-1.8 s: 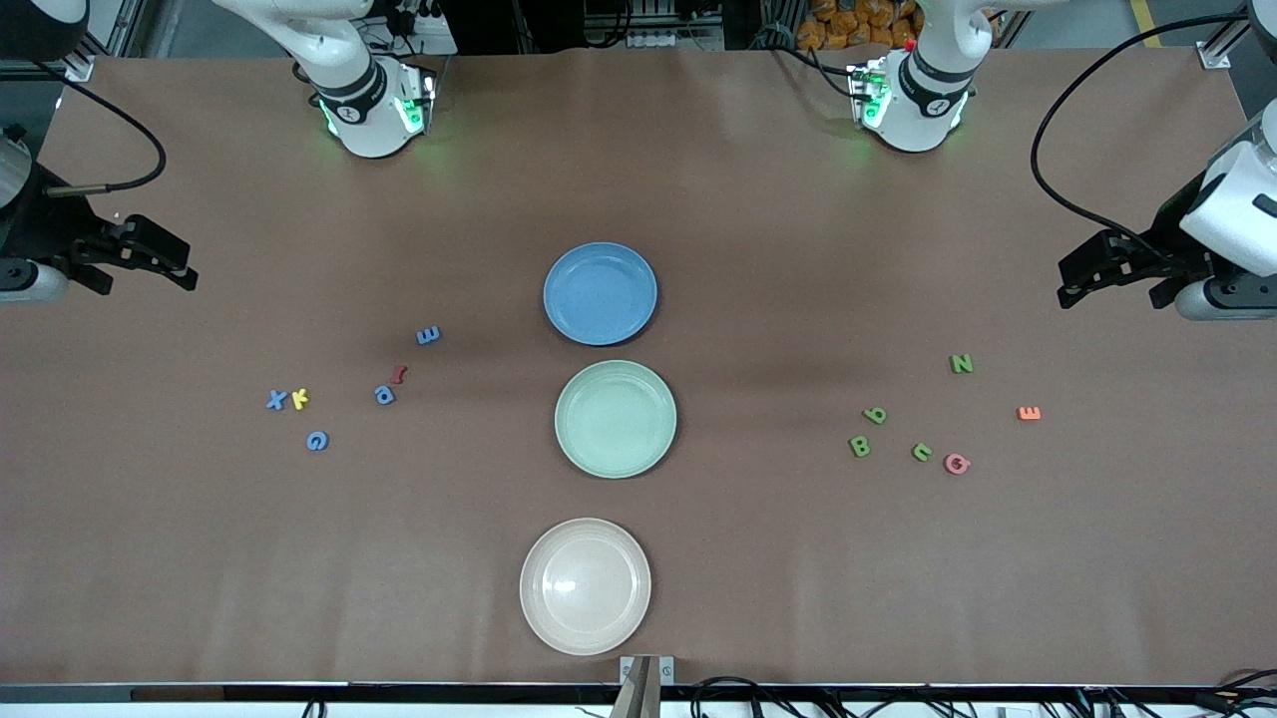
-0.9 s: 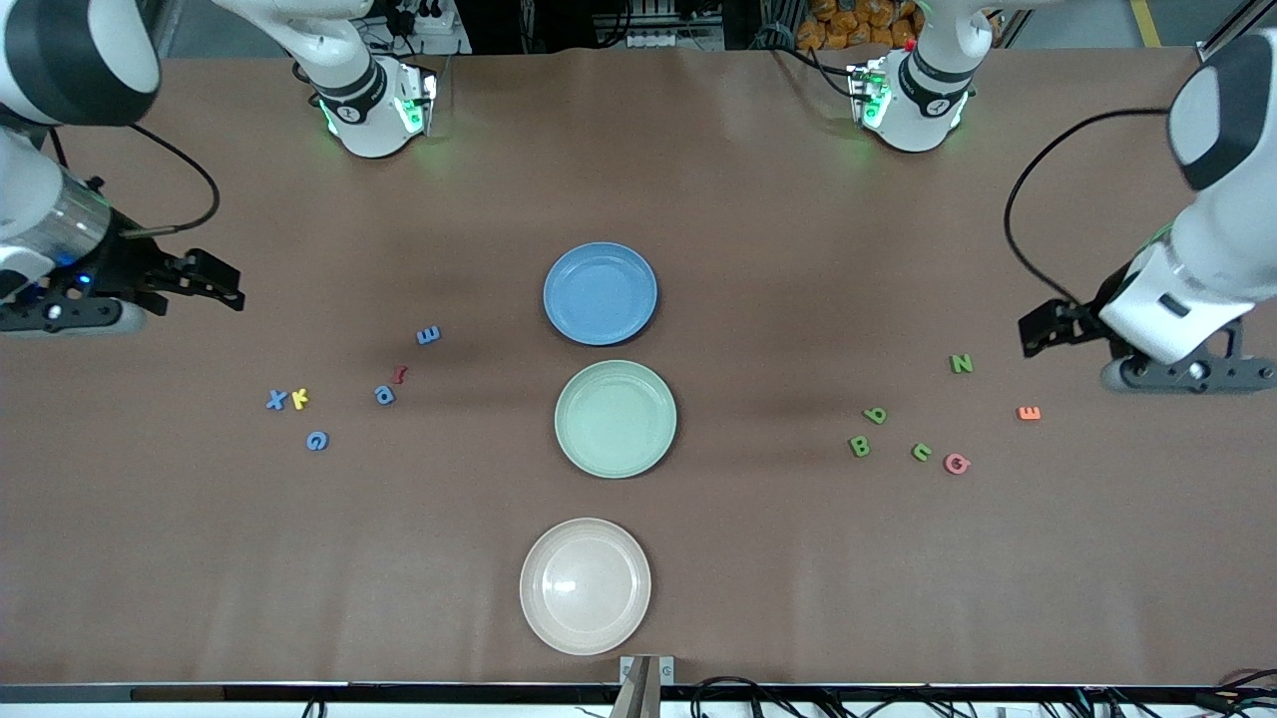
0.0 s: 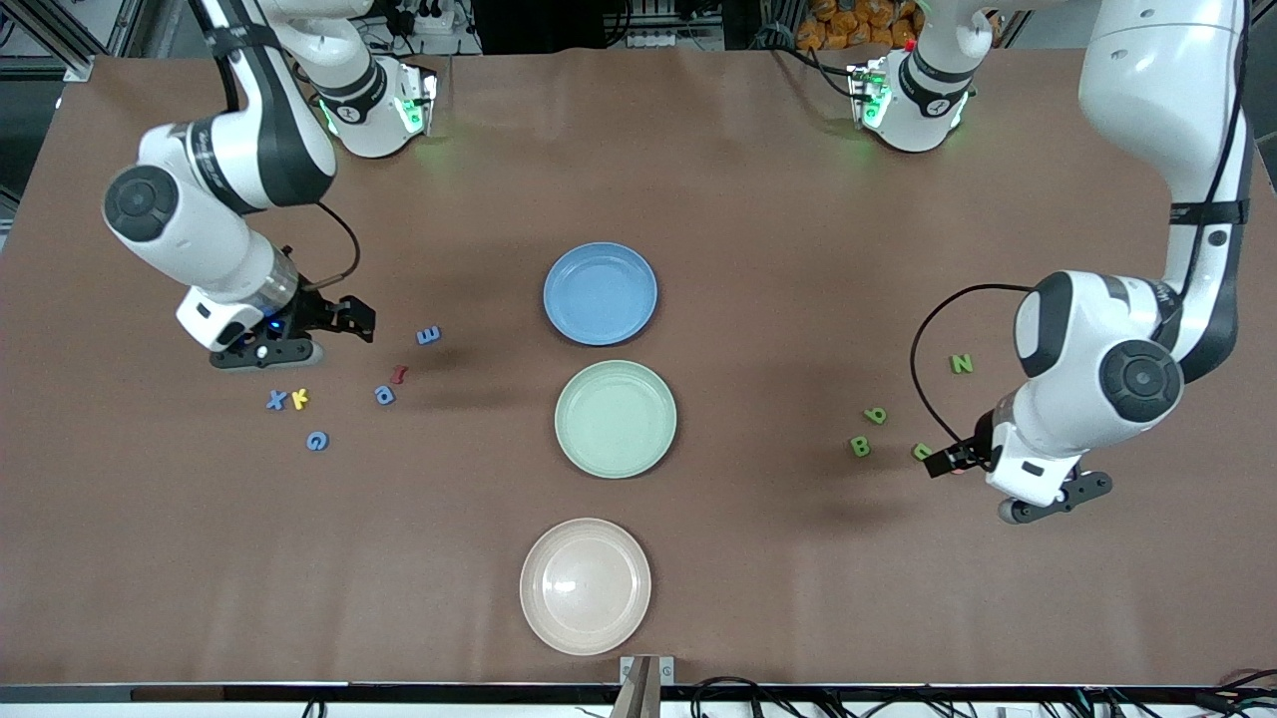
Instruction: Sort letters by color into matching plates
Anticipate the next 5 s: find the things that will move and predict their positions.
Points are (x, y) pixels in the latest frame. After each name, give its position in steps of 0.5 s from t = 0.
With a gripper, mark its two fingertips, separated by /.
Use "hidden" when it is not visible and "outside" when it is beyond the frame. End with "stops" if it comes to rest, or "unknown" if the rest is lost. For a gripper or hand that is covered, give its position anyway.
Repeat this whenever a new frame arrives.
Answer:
blue lowercase letter g: (383, 395) (383, 395) (383, 395) (383, 395) (383, 395) (384, 396) (386, 397) (390, 401) (416, 396) hidden hidden
robot's left gripper: (935, 470)/(990, 449) (910, 471)/(951, 432) (883, 457)/(911, 415) (875, 431)/(900, 388) (866, 430)/(890, 388) (863, 440)/(886, 397) (862, 439)/(882, 402) (866, 437)/(874, 421) (866, 465)/(874, 448) (791, 458)/(803, 443) (698, 437)/(714, 425)
robot's right gripper: (312, 343)/(369, 337) (353, 369)/(398, 364) (372, 382)/(410, 379) (356, 389)/(393, 384) (364, 393)/(398, 388) (371, 393)/(398, 389) (380, 395)/(394, 393) (379, 399)/(394, 397) (396, 397)/(412, 396) (495, 346)/(510, 345) (562, 290)/(577, 289)

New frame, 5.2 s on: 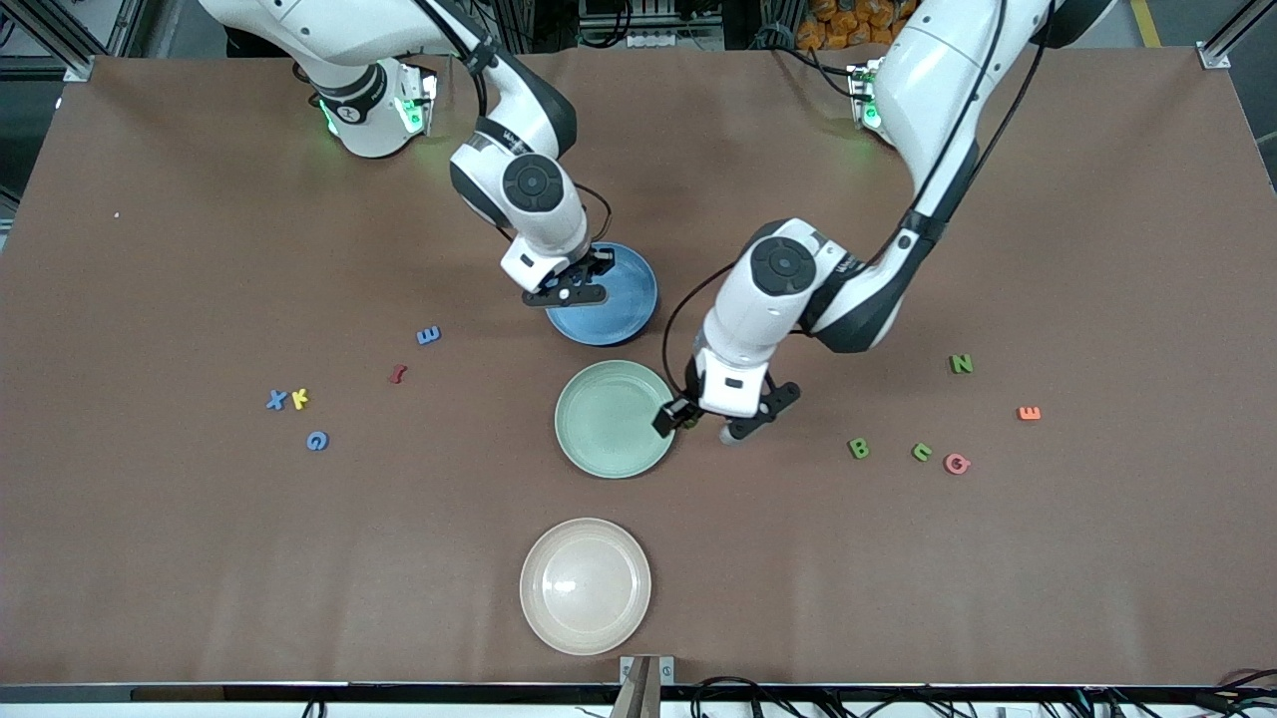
green letter P: hidden (628, 419) (616, 423) (605, 427) (595, 431) stops
robot's left gripper: (672, 428)/(688, 418) (620, 415)/(644, 404) (661, 453)/(703, 428) (793, 497)/(827, 458) (814, 468)/(856, 435) (854, 465)/(899, 437) (843, 460)/(887, 435) (837, 457)/(877, 435) (850, 454)/(864, 446) (798, 456)/(811, 447) (690, 429)/(704, 422)
robot's right gripper: (573, 278)/(588, 277) (557, 281)/(599, 279) (473, 308)/(529, 309) (351, 357)/(409, 352) (273, 394)/(331, 387) (269, 426)/(323, 419) (285, 443)/(333, 434) (300, 442)/(338, 433) (293, 444)/(330, 435) (300, 445)/(334, 436) (310, 447)/(329, 442)

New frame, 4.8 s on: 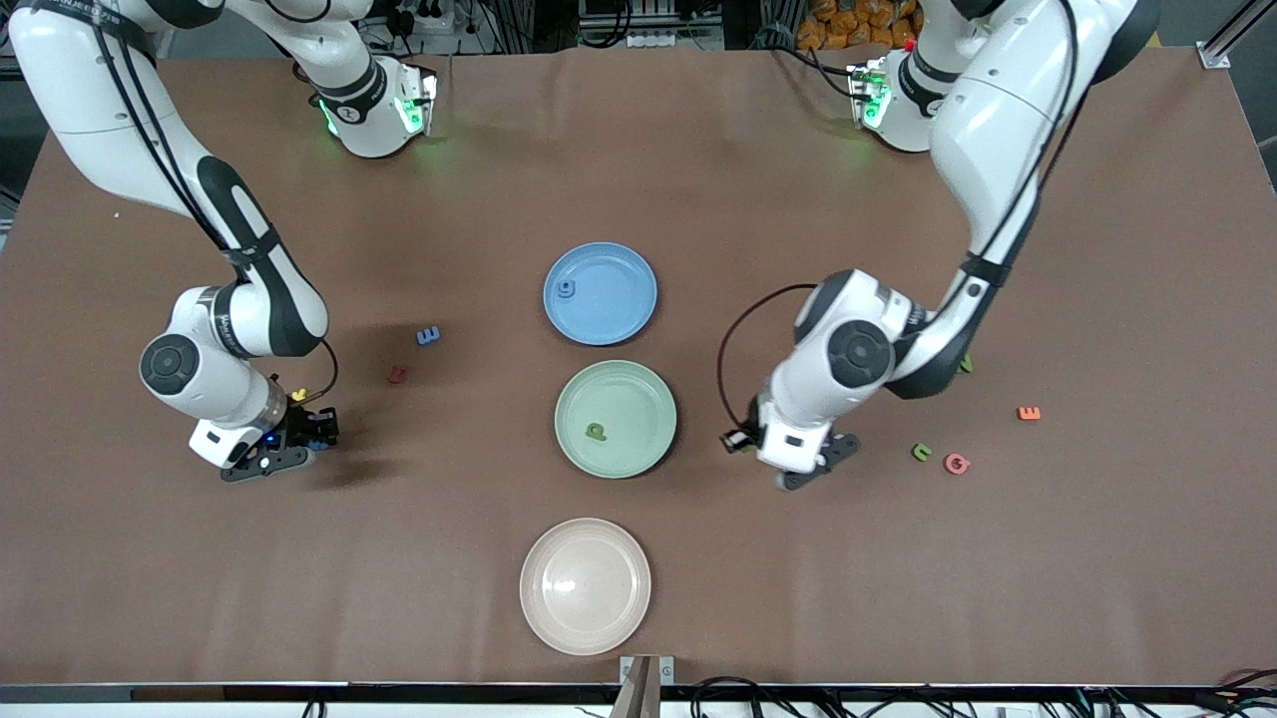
blue round letter G: (317, 441) hidden hidden hidden hidden hidden (609, 281) stops
robot's left gripper: (732, 444)/(746, 436) (657, 413)/(672, 407) (636, 400)/(655, 394) (664, 440)/(711, 418) (820, 503)/(860, 469) (884, 488)/(920, 448) (904, 477)/(937, 436) (899, 476)/(928, 436) (904, 476)/(932, 436) (909, 476)/(935, 438) (918, 466)/(927, 454)
robot's right gripper: (307, 446)/(331, 440) (313, 444)/(332, 439) (344, 423)/(363, 419) (461, 374)/(480, 372) (563, 305)/(582, 306) (592, 267)/(610, 269) (590, 266)/(614, 268) (582, 270)/(614, 273) (526, 294)/(561, 294) (471, 313)/(510, 303) (420, 329)/(458, 314)

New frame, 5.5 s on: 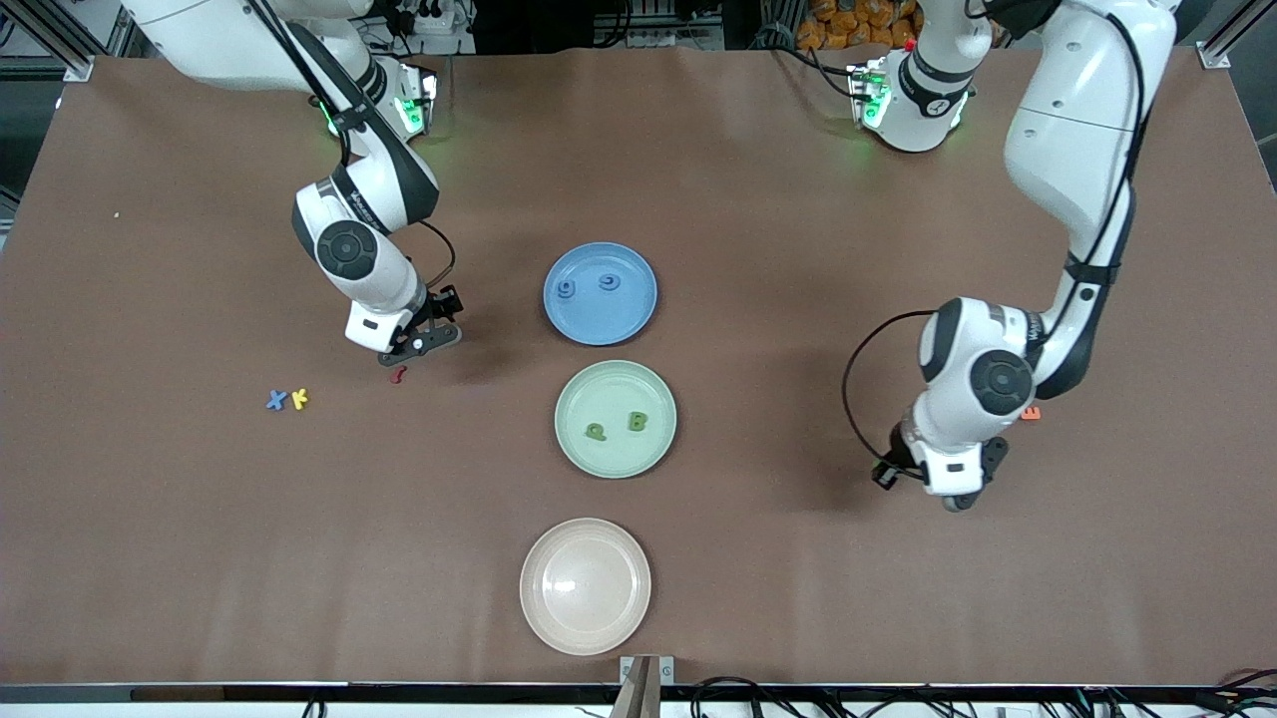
robot's left gripper: (876, 475)/(885, 464) (737, 448)/(747, 438) (636, 418)/(648, 411) (604, 405)/(635, 391) (761, 460)/(804, 426) (835, 450)/(881, 421) (865, 402)/(913, 382) (912, 387)/(963, 376) (932, 377)/(985, 369) (939, 366)/(989, 359) (937, 364)/(988, 357)
robot's right gripper: (411, 333)/(448, 318) (412, 335)/(450, 319) (408, 337)/(445, 321) (412, 338)/(446, 323) (419, 337)/(438, 329) (418, 338)/(438, 330) (438, 340)/(458, 332) (499, 316)/(520, 310) (551, 287)/(572, 283) (573, 276)/(600, 274) (570, 280)/(600, 278)

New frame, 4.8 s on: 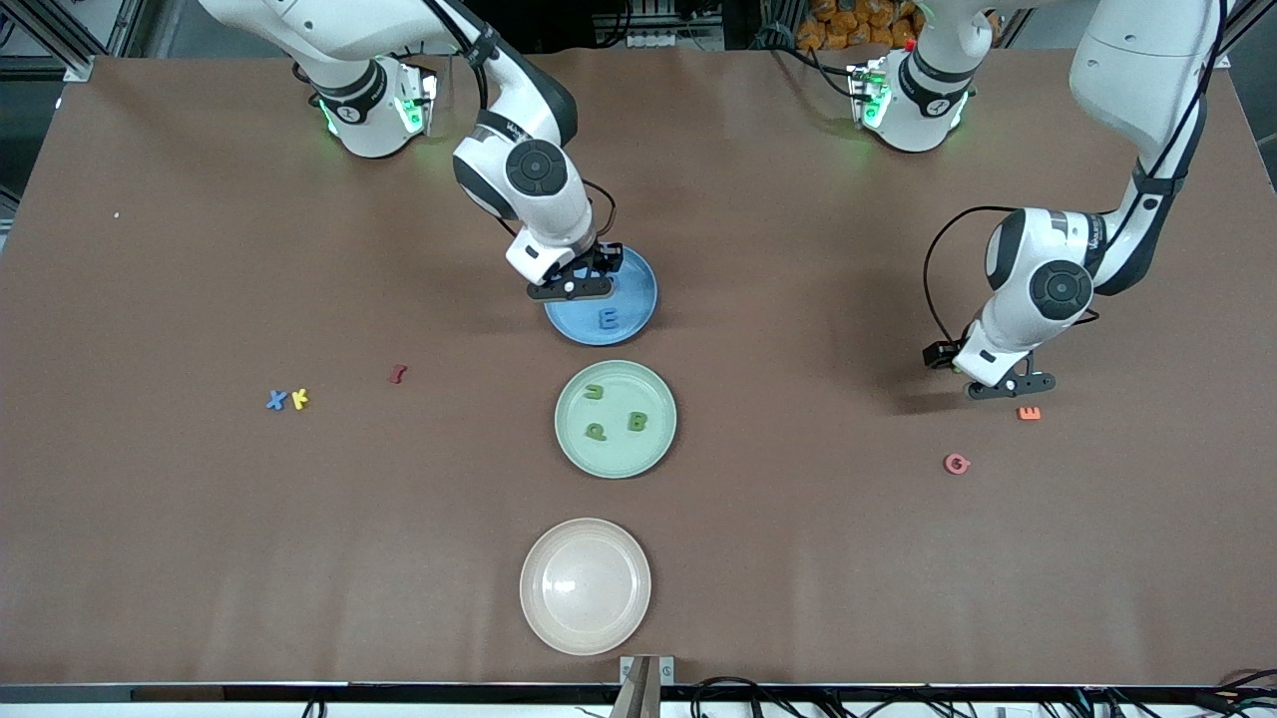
green letter N: hidden hidden hidden hidden hidden (931, 397) (892, 413) (827, 425) (745, 435) (671, 413) (632, 392)
robot's left gripper: (936, 365)/(987, 358) (938, 365)/(989, 357) (938, 366)/(986, 359) (955, 368)/(976, 364) (944, 379)/(961, 375) (921, 403)/(938, 399) (879, 420)/(896, 414) (815, 434)/(830, 426) (732, 447)/(747, 439) (664, 426)/(679, 419) (617, 397)/(633, 391)
robot's right gripper: (573, 278)/(603, 276) (540, 291)/(571, 289) (440, 323)/(472, 314) (335, 348)/(367, 329) (266, 377)/(296, 348) (256, 400)/(278, 364) (260, 406)/(279, 369) (272, 409)/(288, 374) (274, 412)/(288, 381) (273, 409)/(281, 392) (267, 406)/(275, 389)

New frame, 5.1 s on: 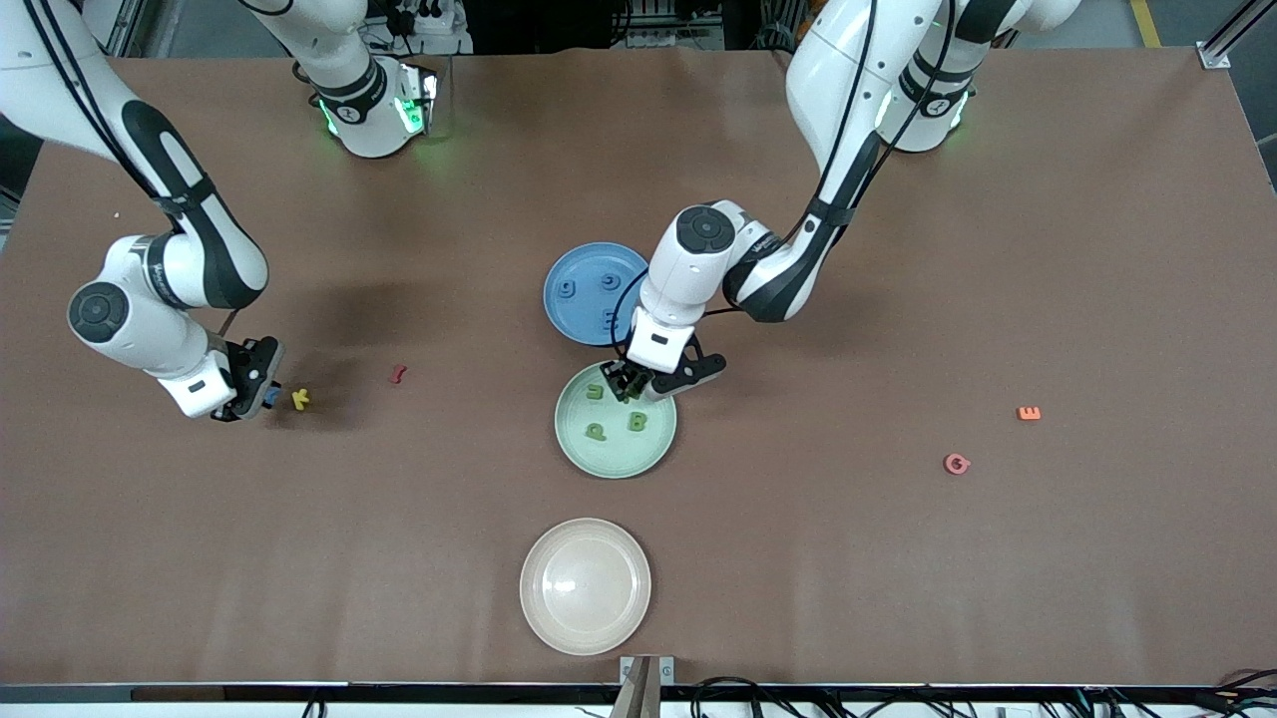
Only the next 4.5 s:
blue letter X: (271, 395) (277, 379) hidden hidden hidden hidden hidden hidden hidden (595, 293)
robot's left gripper: (618, 397)/(634, 391) (618, 404)/(644, 395) (614, 413)/(659, 396) (676, 449)/(723, 430) (754, 462)/(805, 445) (789, 451)/(839, 441) (813, 438)/(864, 430) (824, 412)/(874, 403) (871, 385)/(923, 376) (879, 348)/(932, 339)
robot's right gripper: (265, 404)/(273, 387) (277, 386)/(286, 368) (319, 378)/(331, 361) (395, 357)/(410, 342) (464, 326)/(480, 314) (526, 289)/(543, 280) (568, 278)/(586, 273) (574, 281)/(600, 274) (556, 290)/(588, 284) (496, 283)/(548, 276)

